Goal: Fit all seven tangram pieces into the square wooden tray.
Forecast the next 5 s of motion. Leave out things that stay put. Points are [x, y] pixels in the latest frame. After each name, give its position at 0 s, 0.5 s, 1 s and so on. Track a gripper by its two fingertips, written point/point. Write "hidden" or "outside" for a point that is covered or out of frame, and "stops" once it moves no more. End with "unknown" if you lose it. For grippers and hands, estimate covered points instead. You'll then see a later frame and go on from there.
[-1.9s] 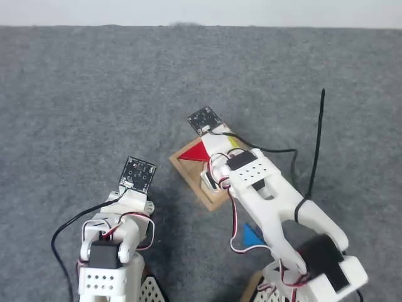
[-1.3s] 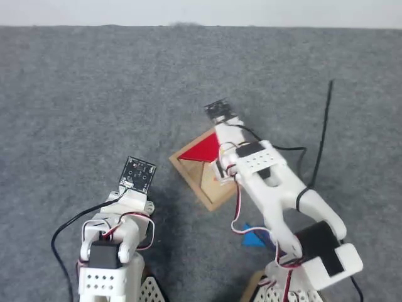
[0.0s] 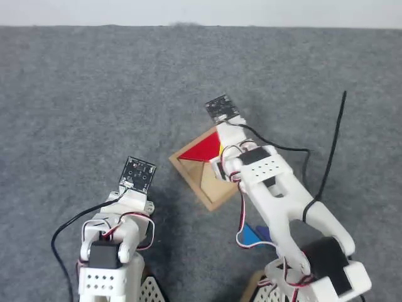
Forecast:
right gripper: [228, 174]/[242, 167] [227, 178]/[239, 169] [223, 175]/[236, 167] [218, 171]/[231, 167] [215, 169]/[228, 171] [214, 169]/[227, 171] [216, 171]/[228, 170] [220, 178]/[227, 169] [224, 181]/[229, 170] [226, 185]/[231, 174] [228, 181]/[234, 171]

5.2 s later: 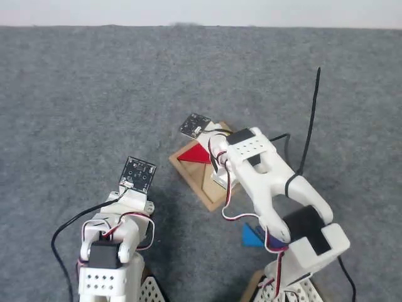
large red triangle: [205, 151] [205, 151] [205, 151] [205, 151] [205, 151] [205, 151] [209, 152] [213, 152] stops
large yellow triangle: [233, 154] [233, 154] [233, 154] [233, 154] [233, 154] [234, 155] [236, 159] [238, 163] stops
right gripper: [229, 177]/[235, 167] [229, 184]/[234, 174] [229, 193]/[236, 182] [220, 193]/[226, 183] [212, 193]/[219, 183] [214, 189]/[221, 179] [237, 176]/[248, 169] [260, 164]/[275, 159] [273, 155]/[292, 152] [269, 154]/[290, 149] [270, 155]/[291, 148]

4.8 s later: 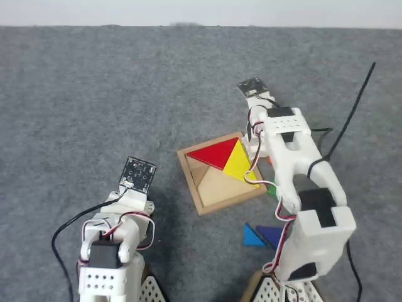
orange parallelogram: [283, 163] [290, 161] [292, 160] [289, 159] [280, 152] hidden hidden hidden hidden hidden [228, 184]
right gripper: [264, 157]/[286, 148] [278, 153]/[298, 148] [285, 153]/[302, 149] [280, 156]/[295, 148] [265, 156]/[277, 148] [227, 192]/[231, 177] [229, 192]/[231, 176] [231, 190]/[232, 175] [232, 189]/[234, 173] [230, 182]/[234, 167] [232, 180]/[237, 167]

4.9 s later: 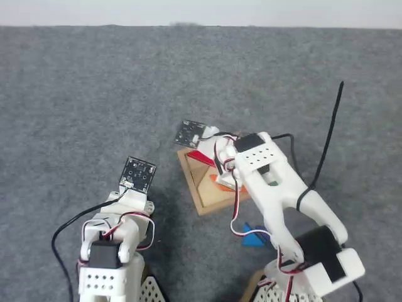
right gripper: [232, 180]/[237, 166] [231, 182]/[236, 169] [228, 183]/[234, 171] [226, 184]/[233, 174] [228, 189]/[235, 178] [239, 196]/[245, 187] [231, 191]/[238, 183] [213, 183]/[221, 175] [200, 176]/[209, 169] [210, 177]/[218, 170] [219, 178]/[227, 171]

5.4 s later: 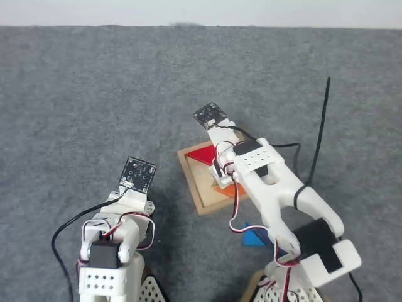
right gripper: [226, 178]/[234, 172] [240, 179]/[249, 173] [268, 178]/[283, 175] [274, 184]/[297, 182] [270, 183]/[295, 182] [273, 174]/[298, 173] [261, 173]/[285, 168] [224, 184]/[245, 173] [202, 191]/[221, 176] [199, 184]/[220, 170] [192, 176]/[212, 162]

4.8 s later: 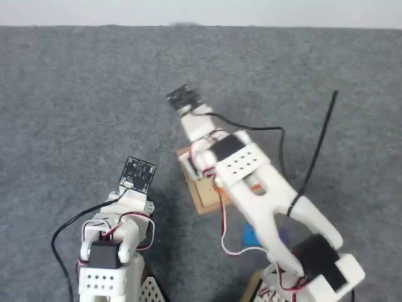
right gripper: [196, 174]/[217, 160] [185, 180]/[205, 165] [195, 180]/[215, 166] [191, 178]/[213, 163] [204, 180]/[225, 165] [227, 186]/[247, 173] [250, 192]/[269, 181] [260, 220]/[271, 204] [272, 240]/[276, 219] [287, 224]/[295, 206] [301, 209]/[313, 193]

